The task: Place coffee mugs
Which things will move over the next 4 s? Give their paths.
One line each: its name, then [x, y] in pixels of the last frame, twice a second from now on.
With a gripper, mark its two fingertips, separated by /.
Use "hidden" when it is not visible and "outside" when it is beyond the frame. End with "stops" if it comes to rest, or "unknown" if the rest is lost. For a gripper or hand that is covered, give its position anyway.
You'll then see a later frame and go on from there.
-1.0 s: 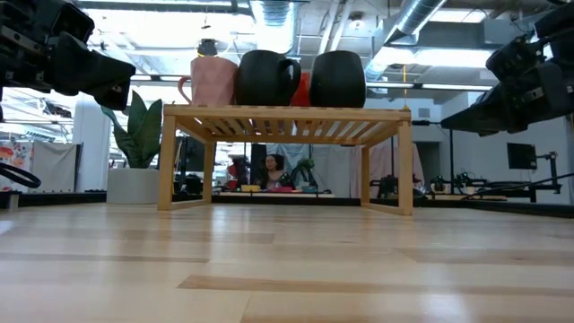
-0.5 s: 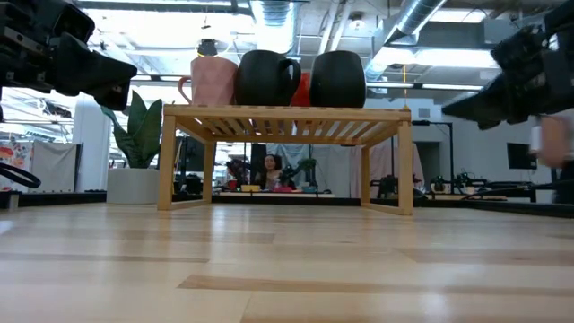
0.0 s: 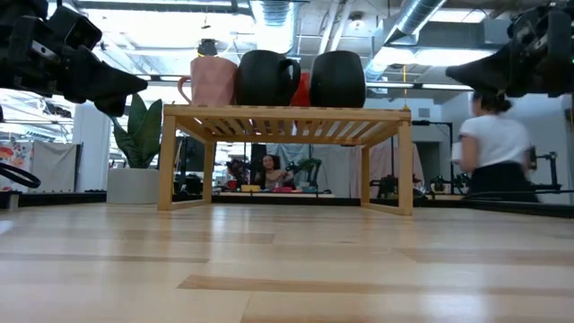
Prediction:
robot's right gripper: [446, 74]/[445, 76] [446, 85]/[445, 86] stops

